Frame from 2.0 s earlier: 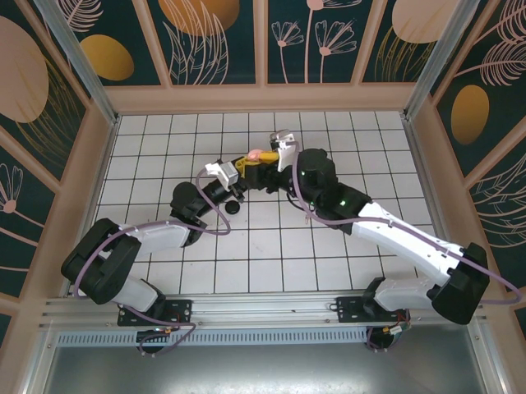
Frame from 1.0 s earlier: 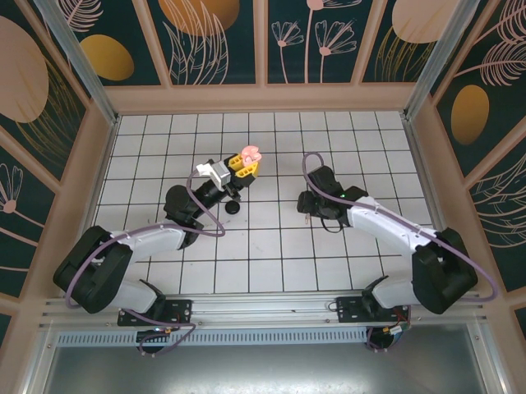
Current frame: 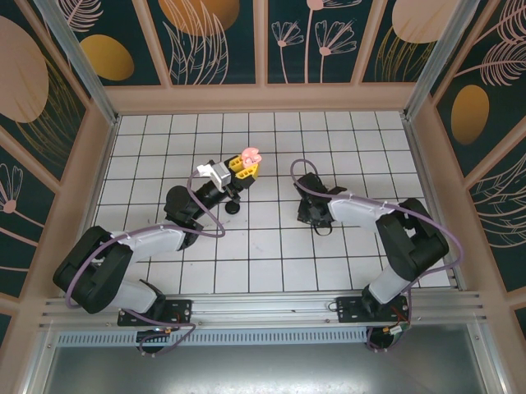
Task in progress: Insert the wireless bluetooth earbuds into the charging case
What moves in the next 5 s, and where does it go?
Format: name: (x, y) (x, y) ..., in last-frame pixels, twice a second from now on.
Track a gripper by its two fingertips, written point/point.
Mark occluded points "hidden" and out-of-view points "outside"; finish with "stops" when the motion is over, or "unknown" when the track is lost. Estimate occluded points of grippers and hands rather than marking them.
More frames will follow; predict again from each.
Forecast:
robot's right gripper: (305, 215)/(315, 218) (305, 214)/(312, 216) (305, 213)/(309, 214) (303, 195)/(307, 197) (296, 141)/(300, 143) (272, 135)/(275, 135) (263, 142)/(266, 142) (259, 149)/(263, 149) (259, 147)/(263, 147) (258, 152)/(261, 152) (256, 156)/(269, 154)

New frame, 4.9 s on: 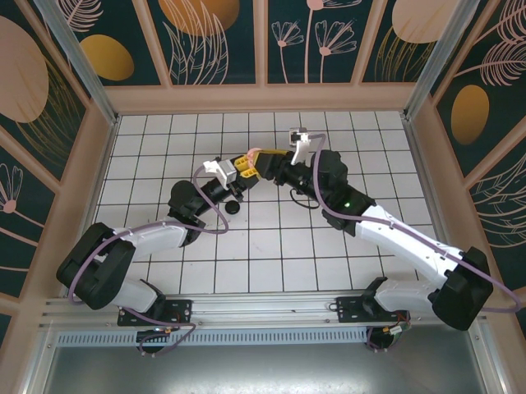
pink charging case: (255, 158) (256, 160) (258, 164) (261, 169) (266, 176) (268, 167) (271, 169) (275, 175) (281, 179) stops
pink earbud: (251, 162) (253, 164) (254, 168) (256, 172) hidden hidden hidden hidden hidden hidden hidden
robot's left gripper: (258, 159)/(262, 165) (257, 157)/(261, 162) (260, 168)/(263, 173) (263, 171)/(265, 176) (266, 171)/(269, 176) (266, 167)/(269, 172) (280, 177)/(283, 177) (278, 178)/(282, 177) (273, 178)/(284, 173) (253, 162)/(275, 155) (196, 133)/(227, 137)
robot's right gripper: (255, 154)/(265, 153) (271, 141)/(286, 140) (271, 134)/(274, 134) (261, 151)/(261, 151) (279, 167)/(279, 167) (294, 164)/(296, 164) (311, 176)/(313, 177) (314, 173)/(317, 174) (316, 171)/(320, 173) (316, 162)/(342, 173) (353, 155)/(383, 170)

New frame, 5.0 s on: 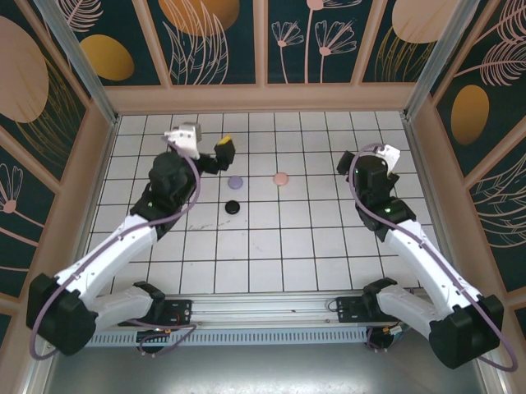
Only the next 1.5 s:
robot's left gripper: (197, 132)/(228, 136) (144, 169)/(177, 166) (139, 186)/(170, 182) (142, 176)/(171, 174)
robot's right gripper: (353, 155)/(382, 169) (370, 170)/(398, 183) (367, 176)/(396, 186) (362, 177)/(389, 183)

